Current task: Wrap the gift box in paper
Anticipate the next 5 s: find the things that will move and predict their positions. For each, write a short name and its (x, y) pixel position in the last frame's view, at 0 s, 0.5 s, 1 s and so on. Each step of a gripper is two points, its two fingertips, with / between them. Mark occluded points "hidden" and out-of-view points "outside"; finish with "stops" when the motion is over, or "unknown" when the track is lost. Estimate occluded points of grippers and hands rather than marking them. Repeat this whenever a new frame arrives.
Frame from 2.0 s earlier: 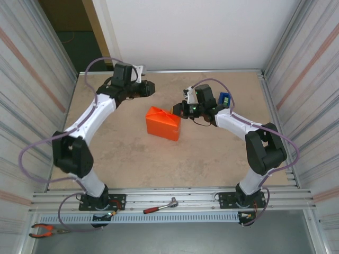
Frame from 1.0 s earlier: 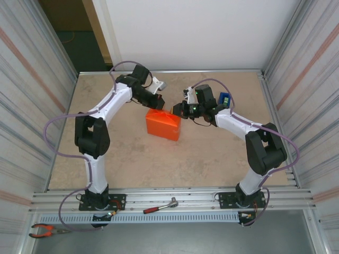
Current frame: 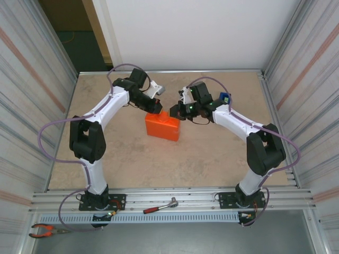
robot's left gripper: (162, 111)/(162, 111) (162, 111)/(162, 111) (158, 115)/(159, 115) (160, 112)/(160, 112) (162, 116)/(163, 116) (163, 121)/(164, 121) stops
robot's right gripper: (169, 113)/(169, 113) (165, 119)/(165, 119) (168, 117)/(168, 117) (168, 117)/(168, 117) (168, 117)/(168, 117) (168, 117)/(168, 117) (193, 102)/(195, 103) (232, 103)/(236, 107) (230, 107)/(233, 111) (228, 106)/(230, 110) (226, 105)/(228, 108)

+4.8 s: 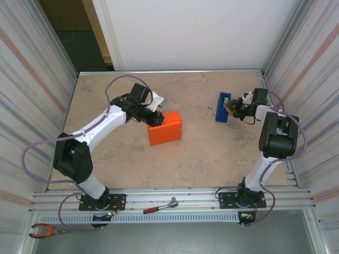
strip of clear tape: (224, 110) (224, 110) (224, 110) (224, 110) (224, 110) (225, 109) (225, 108) (224, 113) (224, 116) (222, 119) (215, 122)
robot's right gripper: (227, 105)/(229, 108) (226, 104)/(227, 108) (226, 106)/(227, 107) (226, 105)/(227, 108) (227, 107)/(227, 108) (227, 106)/(227, 106) (228, 105)/(228, 105) (227, 110)/(227, 111) (226, 116)/(226, 116) (225, 118)/(225, 118) (220, 122)/(220, 122)

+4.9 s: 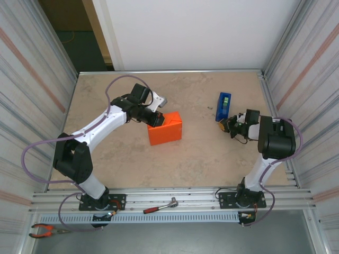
strip of clear tape: (219, 123) (198, 119) (181, 115) (172, 117) (168, 118) (167, 119) (167, 120) (166, 122) stops
robot's left gripper: (164, 121)/(164, 121) (164, 121)/(164, 121) (164, 121)/(164, 121) (164, 121)/(164, 121) (164, 121)/(164, 121) (164, 121)/(165, 121) (164, 121)/(165, 121) (164, 121)/(165, 122) (162, 120)/(162, 120) (163, 110)/(163, 110) (168, 114)/(168, 114)
robot's right gripper: (220, 122)/(220, 123) (211, 109)/(211, 109) (179, 116)/(179, 116) (172, 115)/(173, 115) (171, 115)/(171, 116) (169, 116)/(169, 116) (168, 117)/(169, 117) (168, 119)/(168, 119) stops

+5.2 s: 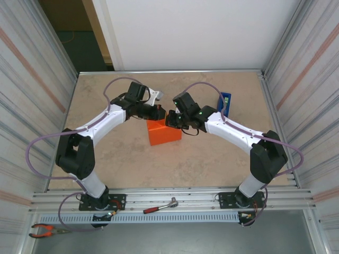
robot's left gripper: (167, 115)/(167, 115) (165, 115)/(166, 115) (164, 118)/(165, 118) (165, 122)/(165, 122) stops
robot's right gripper: (168, 120)/(168, 120) (168, 120)/(168, 120) (168, 120)/(168, 120) (168, 120)/(168, 120) (167, 120)/(169, 121) (166, 120)/(169, 121) (166, 120)/(170, 121) (175, 115)/(177, 115) (167, 114)/(168, 114) (166, 116)/(166, 116) (166, 120)/(166, 120)

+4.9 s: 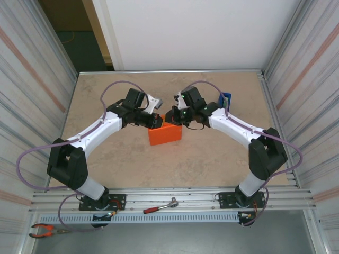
robot's left gripper: (164, 123)/(164, 123) (164, 123)/(164, 123) (164, 123)/(164, 123) (164, 123)/(164, 123) (164, 122)/(164, 123) (164, 122)/(164, 123) (164, 121)/(164, 121) (159, 109)/(166, 110) (136, 105)/(152, 105) (126, 116)/(142, 116) (129, 123)/(145, 124)
robot's right gripper: (166, 118)/(166, 118) (167, 123)/(167, 123) (167, 125)/(167, 125) (168, 126)/(168, 126) (169, 130)/(169, 130) (168, 130)/(168, 130) (166, 128)/(166, 128) (179, 127)/(179, 127) (171, 107)/(172, 108) (167, 114)/(167, 114) (174, 104)/(180, 106)

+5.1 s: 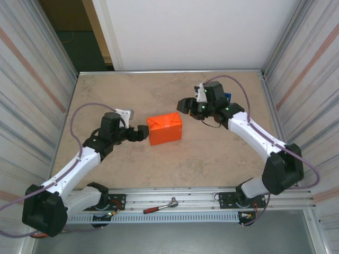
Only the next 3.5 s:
orange wrapped gift box: (165, 129) (165, 129) (163, 124) (161, 116) (160, 113) stops
strip of clear tape: (167, 125) (167, 125) (165, 117) (162, 105) hidden hidden hidden hidden
robot's left gripper: (132, 125)/(148, 127) (142, 140)/(158, 144) (142, 129)/(158, 132) (136, 107)/(153, 109) (104, 99)/(123, 98) (98, 122)/(116, 120) (106, 118)/(123, 119) (106, 117)/(123, 118)
robot's right gripper: (178, 105)/(185, 109) (185, 136)/(197, 139) (178, 127)/(189, 130) (181, 106)/(193, 112) (221, 102)/(238, 110) (242, 116)/(260, 124) (235, 117)/(252, 122) (230, 116)/(247, 119)

